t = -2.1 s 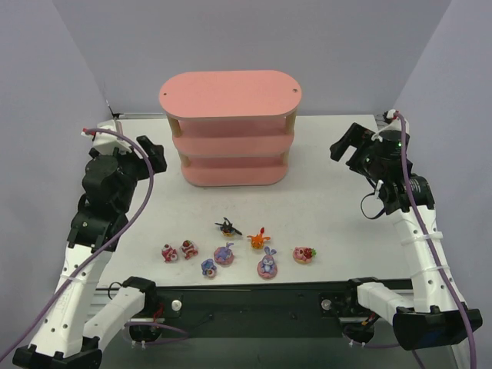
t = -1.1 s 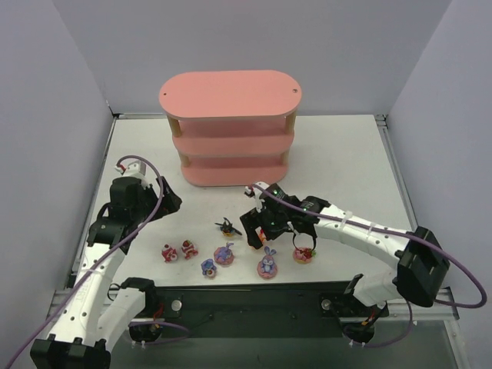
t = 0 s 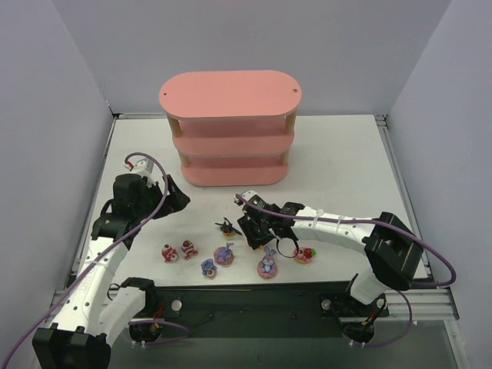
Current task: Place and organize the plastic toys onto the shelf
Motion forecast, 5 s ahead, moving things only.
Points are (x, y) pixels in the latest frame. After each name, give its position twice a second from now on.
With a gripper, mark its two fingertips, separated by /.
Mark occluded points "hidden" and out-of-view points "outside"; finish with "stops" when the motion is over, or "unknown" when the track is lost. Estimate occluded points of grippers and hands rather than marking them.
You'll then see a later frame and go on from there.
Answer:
orange dragon toy: (258, 239) (258, 218) (249, 216) (241, 216) (241, 216) (242, 216) (242, 217) (242, 217) (242, 217) (241, 213) (238, 185)
robot's left gripper: (167, 206)/(189, 199) (186, 202)/(204, 198) (214, 204)/(224, 198) (228, 208)/(233, 207) (230, 205)/(232, 205) (235, 214)/(239, 216) (237, 218)/(241, 219) (237, 218)/(241, 218) (238, 217)/(241, 217) (238, 213)/(240, 213) (230, 187)/(233, 187)
robot's right gripper: (250, 243)/(257, 239) (251, 221)/(258, 217) (246, 222)/(251, 217) (243, 222)/(246, 215) (246, 226)/(249, 218) (242, 225)/(246, 218) (243, 224)/(247, 216) (242, 224)/(247, 216) (242, 222)/(247, 215) (237, 212)/(257, 195) (238, 189)/(260, 180)

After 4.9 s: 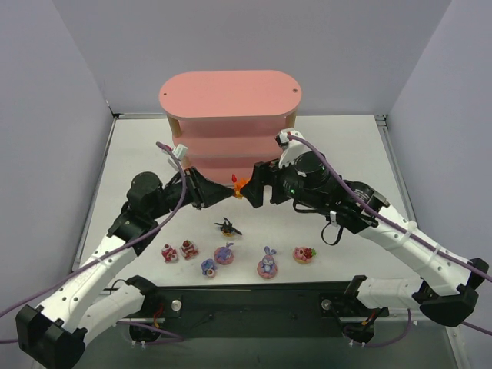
orange dragon toy: (239, 187) (233, 171) (232, 169) (233, 167) (236, 164) (264, 124) (270, 104) (271, 97) stops
robot's left gripper: (232, 190)/(234, 190) (225, 179)/(227, 178) (224, 179)/(226, 177) (225, 179)/(226, 177) (219, 183)/(228, 174) (187, 171)/(200, 159) (187, 177)/(203, 165) (189, 182)/(205, 171) stops
robot's right gripper: (240, 191)/(262, 182) (226, 181)/(246, 170) (223, 181)/(238, 168) (226, 176)/(234, 170) (228, 171)/(236, 165) (257, 130)/(267, 127) (265, 93)/(277, 92) (267, 93)/(278, 92) (264, 93)/(274, 91) (260, 97)/(278, 93) (256, 97)/(286, 91)

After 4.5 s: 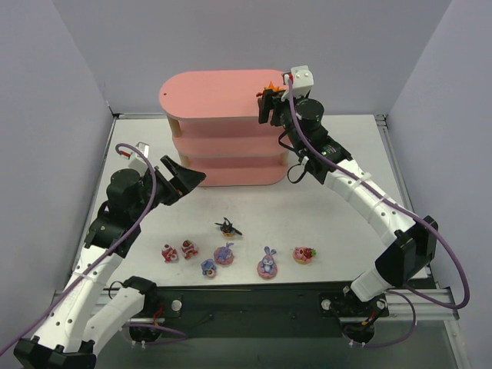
black and yellow dragon toy: (228, 228) (228, 228) (228, 228) (228, 228) (228, 228) (228, 228) (228, 228) (228, 228) (228, 227) (228, 226) (224, 216)
robot's left gripper: (188, 185)/(204, 174) (188, 184)/(204, 173) (186, 185)/(203, 175) (181, 200)/(200, 187) (196, 217)/(218, 216) (211, 227)/(234, 231) (215, 228)/(238, 229) (213, 233)/(234, 231) (217, 229)/(235, 225) (222, 228)/(234, 225) (219, 217)/(232, 215)
robot's right gripper: (259, 98)/(279, 94) (256, 97)/(287, 91) (275, 122)/(304, 113) (232, 224)/(250, 210) (235, 222)/(250, 217) (263, 212)/(280, 213) (265, 212)/(282, 214) (269, 212)/(286, 214) (272, 215)/(289, 216) (274, 215)/(291, 217) (276, 213)/(293, 215)

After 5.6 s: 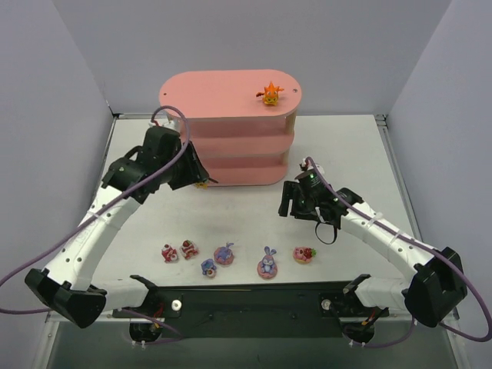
black and yellow dragon toy: (201, 178) (179, 127) (171, 107) (176, 98) (185, 96) stops
robot's left gripper: (193, 180)/(207, 175) (168, 130)/(184, 124) (156, 111)/(171, 104) (167, 102)/(181, 95) (177, 100)/(191, 92) (179, 99)/(193, 92) (178, 98)/(192, 91) (176, 98)/(190, 90) (177, 98)/(192, 89) (178, 100)/(195, 90) (175, 102)/(198, 88)
robot's right gripper: (279, 212)/(296, 214) (284, 213)/(301, 215) (285, 212)/(302, 215) (285, 213)/(302, 215) (287, 215)/(304, 218) (289, 217)/(306, 220) stops

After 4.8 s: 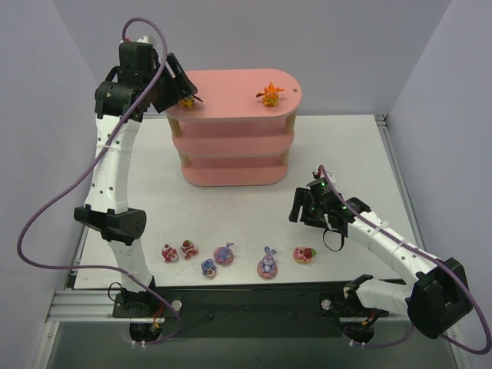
robot's left gripper: (177, 101)/(196, 89) (173, 101)/(197, 86) (161, 119)/(188, 106) (145, 213)/(172, 202) (154, 213)/(181, 205) (163, 214)/(190, 209) (168, 209)/(195, 206) (168, 208)/(195, 204) (170, 201)/(196, 196) (172, 196)/(197, 190) (173, 197)/(198, 191)
robot's right gripper: (290, 218)/(307, 221) (290, 217)/(307, 220) (291, 218)/(309, 222) (278, 253)/(296, 251) (252, 273)/(276, 268) (252, 271)/(277, 272) (254, 272)/(275, 275) (256, 269)/(272, 271) (260, 202)/(276, 205) (269, 166)/(285, 165) (262, 157)/(278, 156)

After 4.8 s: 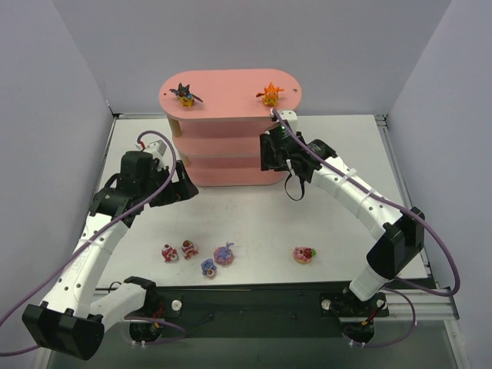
robot's right gripper: (265, 162)/(280, 160) (261, 155)/(276, 154) (260, 147)/(275, 146) (258, 147)/(274, 146) (257, 144)/(273, 143) (257, 144)/(273, 143) (257, 145)/(275, 144) (258, 147)/(279, 147) (261, 133)/(287, 133) (253, 138)/(277, 138) (255, 132)/(279, 132)

